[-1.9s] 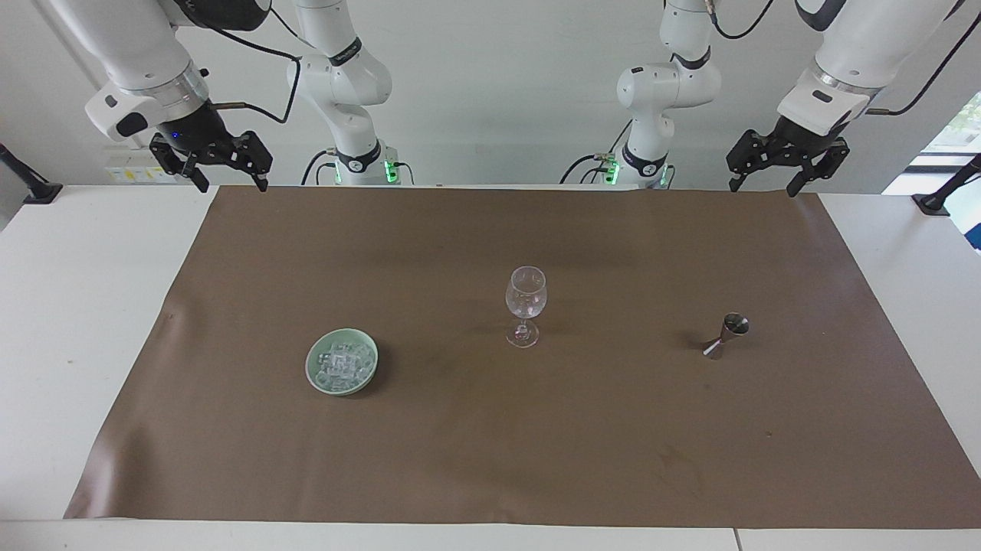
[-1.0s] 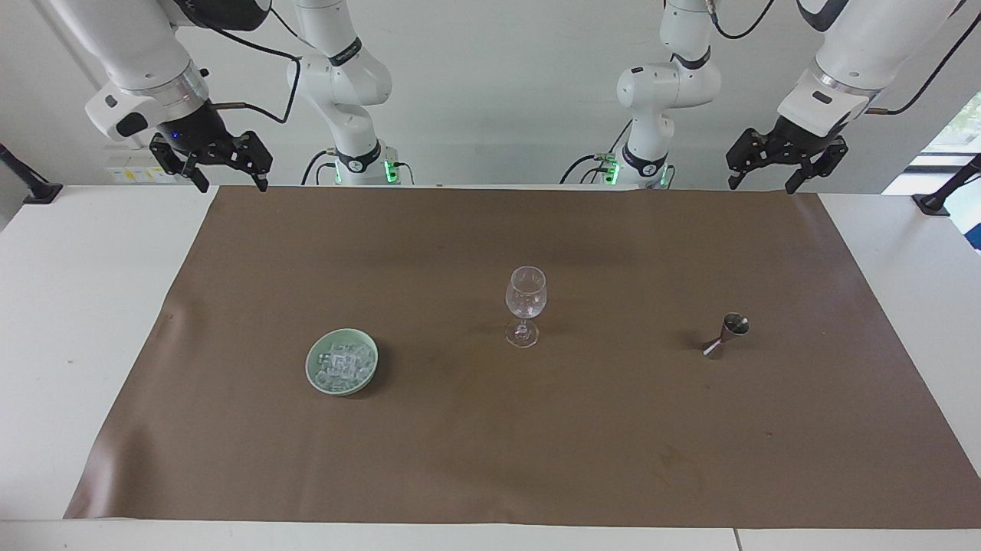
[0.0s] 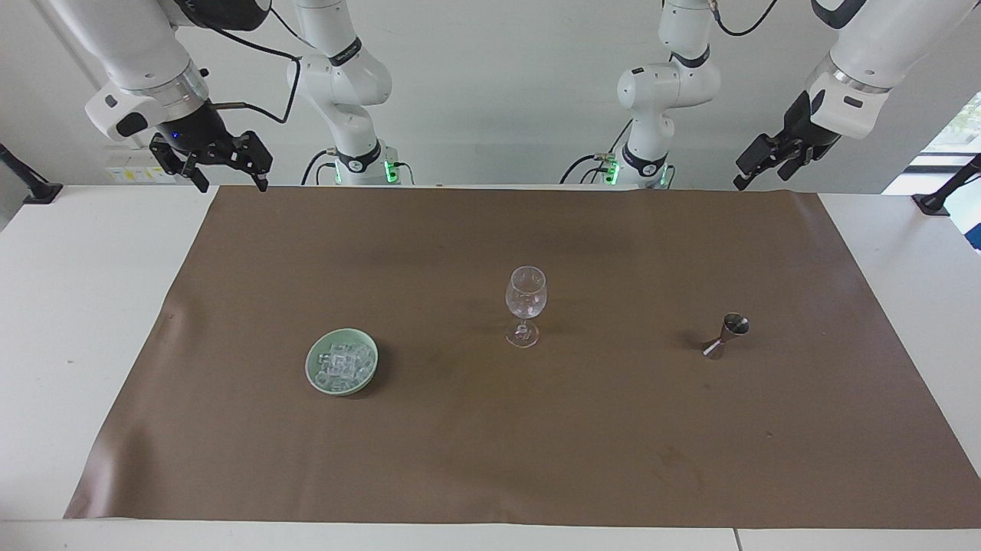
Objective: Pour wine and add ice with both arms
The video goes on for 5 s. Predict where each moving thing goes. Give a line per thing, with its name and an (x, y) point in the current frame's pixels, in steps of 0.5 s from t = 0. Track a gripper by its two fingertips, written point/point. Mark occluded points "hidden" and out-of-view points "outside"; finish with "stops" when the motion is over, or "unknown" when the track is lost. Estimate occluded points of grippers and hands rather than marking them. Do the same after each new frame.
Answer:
robot's left gripper: (742, 186)/(783, 176) (769, 204)/(786, 182) (790, 240)/(786, 212) (794, 268)/(779, 235) (799, 281)/(779, 247) (787, 277)/(769, 242) (781, 288)/(761, 251) (805, 299)/(776, 263) (804, 307)/(771, 273) (793, 320)/(760, 287) (774, 334)/(741, 302)

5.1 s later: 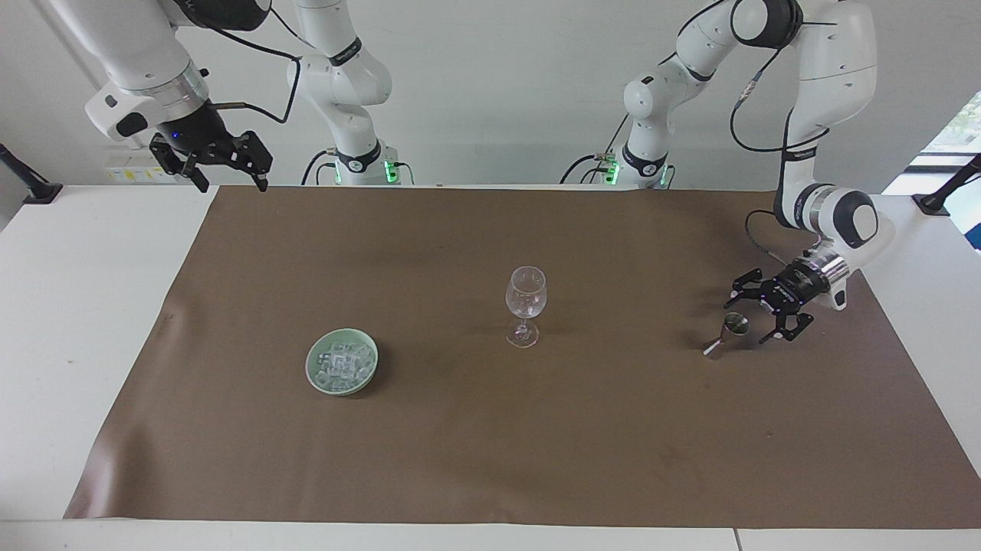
steel jigger: (727, 335) (727, 335) (727, 335) (727, 335) (727, 335) (727, 335) (728, 336) (724, 338) (712, 340) (691, 326) (642, 298)
robot's left gripper: (764, 341)/(730, 309) (750, 354)/(715, 322) (743, 359)/(709, 327) (742, 359)/(710, 329) (733, 356)/(714, 338) (728, 352)/(718, 343) (727, 351)/(719, 344) (722, 353)/(714, 345) (704, 354)/(696, 345) (673, 331)/(666, 323) (632, 310)/(626, 301)

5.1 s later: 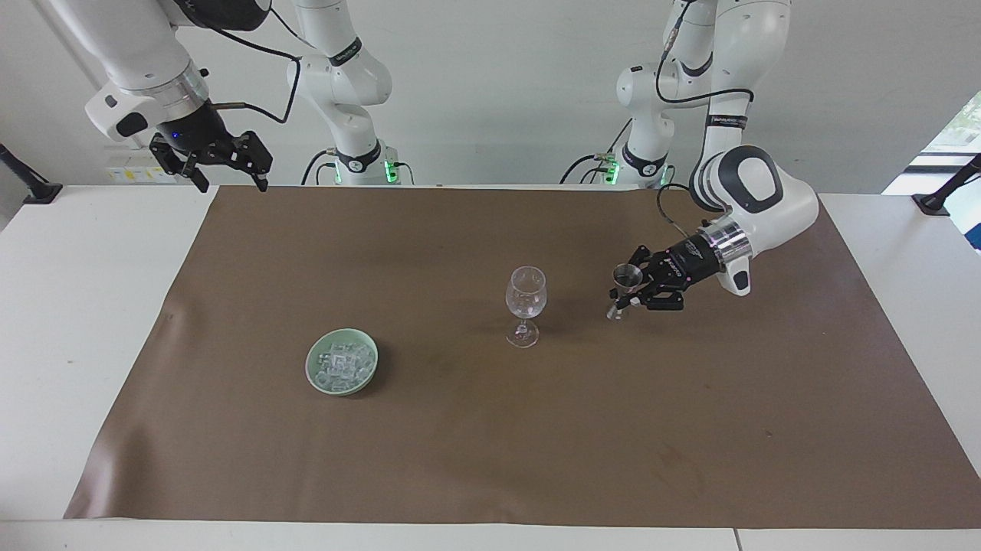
steel jigger: (622, 289) (604, 288) (586, 287) (576, 282) (573, 279) (572, 280) stops
robot's left gripper: (619, 307)/(614, 298) (594, 307)/(589, 298) (585, 304)/(580, 295) (574, 299)/(569, 291) (574, 295)/(569, 288) (570, 296)/(566, 288) stops

